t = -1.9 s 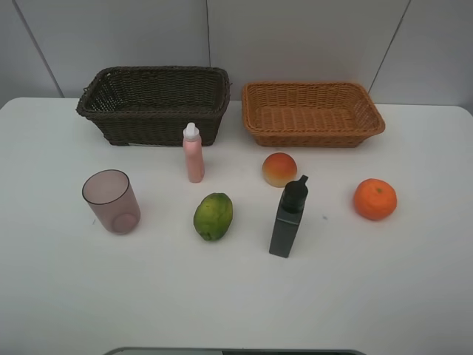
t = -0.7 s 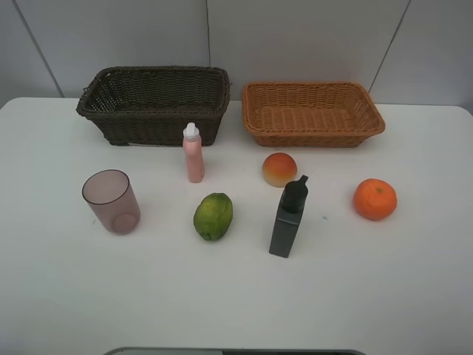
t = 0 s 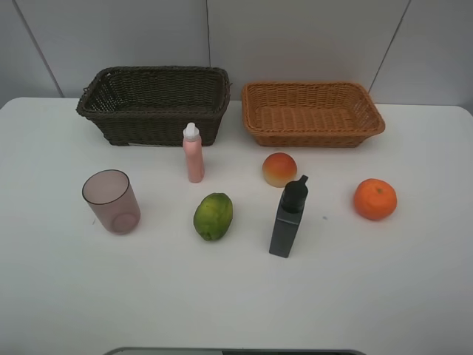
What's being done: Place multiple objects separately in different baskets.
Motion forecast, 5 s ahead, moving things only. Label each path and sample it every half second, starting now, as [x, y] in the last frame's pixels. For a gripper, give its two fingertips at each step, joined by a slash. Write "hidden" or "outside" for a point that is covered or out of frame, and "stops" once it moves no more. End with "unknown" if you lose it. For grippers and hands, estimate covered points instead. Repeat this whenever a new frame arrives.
orange: [375, 199] [375, 199] [375, 199] [375, 199] [375, 199] [375, 199] [375, 199] [375, 199] [373, 199] [373, 199] [380, 152]
black gripper: outside outside outside outside [384, 171]/[443, 183] [375, 174]/[432, 187] [360, 180]/[413, 194] [344, 200]/[395, 214] [348, 204]/[390, 215] [348, 204]/[389, 215] [354, 160]/[398, 165]

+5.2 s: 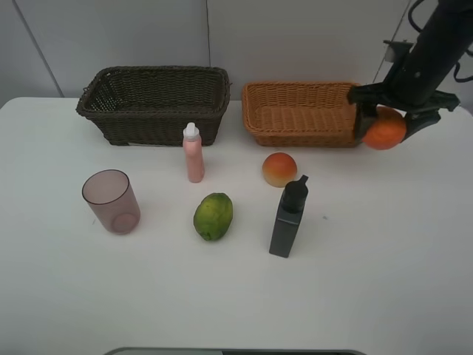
orange: [384, 128] [328, 94] [315, 105] [310, 112] [305, 105] hidden hidden hidden hidden hidden hidden
black gripper: [358, 138]/[403, 141] [306, 104]/[346, 104] [295, 109]/[333, 106] [291, 109]/[331, 105] [282, 110]/[328, 109] [270, 140]/[319, 139] [262, 160]/[312, 160] [260, 166]/[308, 167] [257, 169]/[304, 170] [256, 172]/[301, 172] [260, 174]/[299, 174]

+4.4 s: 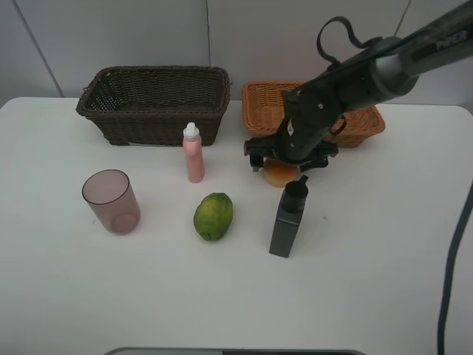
red-yellow peach: [279, 169] [279, 169] [281, 168] [290, 161] [298, 154] [310, 138] [329, 107] [338, 104] [338, 109] [333, 121] [334, 121]
black gripper: [256, 172]/[302, 172] [260, 174]/[299, 174] [265, 174]/[299, 174] [272, 167]/[308, 165] [278, 160]/[316, 156] [289, 144]/[329, 139] [310, 112]/[348, 109] [322, 110]/[356, 107] [322, 112]/[356, 110] [314, 108]/[353, 108] [306, 103]/[351, 105]

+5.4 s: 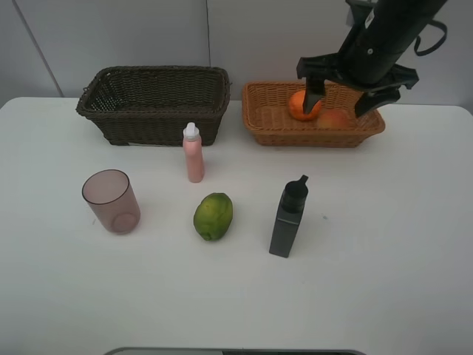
black pump bottle: [288, 217] [288, 217] [288, 217] [288, 217] [288, 217] [288, 217] [288, 217] [285, 217] [284, 214] [279, 190] [247, 91]
black gripper: [306, 114]/[357, 117] [290, 141]/[349, 144] [274, 167]/[341, 171] [262, 196]/[327, 199] [252, 200]/[317, 207] [250, 208]/[315, 214] [253, 217]/[312, 221] [269, 220]/[299, 222] [269, 217]/[299, 219] [265, 194]/[295, 194] [233, 93]/[264, 89]

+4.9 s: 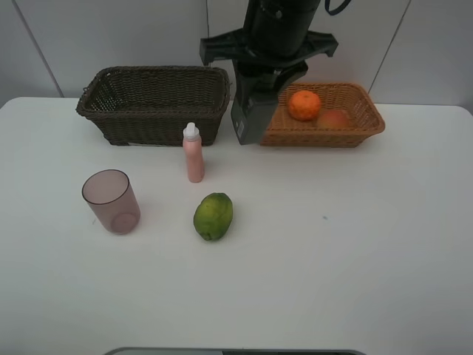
black pump bottle: [255, 102] [220, 60] [194, 51] [202, 92] [203, 100] [203, 104] [203, 104] [203, 104] [203, 104] [203, 104] hidden
black gripper: [241, 104]/[273, 101] [208, 64]/[235, 61] [181, 58]/[205, 58] [188, 94]/[212, 95] [184, 90]/[219, 93] [195, 102]/[241, 105] [216, 124]/[271, 125] [215, 149]/[274, 152] [201, 176]/[259, 184] [192, 198]/[249, 208] [191, 211]/[247, 218]

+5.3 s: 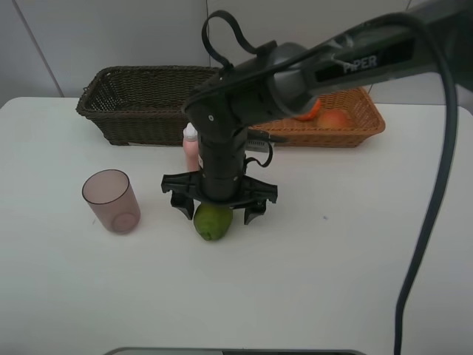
green mango: [213, 216] [211, 216] [209, 217] [211, 215] [215, 212] [254, 171] [294, 131] [292, 111] [284, 97] [281, 105] [280, 109]
black gripper: [190, 219]/[246, 224] [189, 222]/[237, 227] [189, 226]/[229, 231] [191, 225]/[231, 229] [194, 222]/[234, 226] [233, 181]/[272, 181] [273, 140]/[310, 136] [273, 119]/[308, 116] [266, 105]/[299, 103] [265, 111]/[297, 110] [264, 115]/[296, 114]

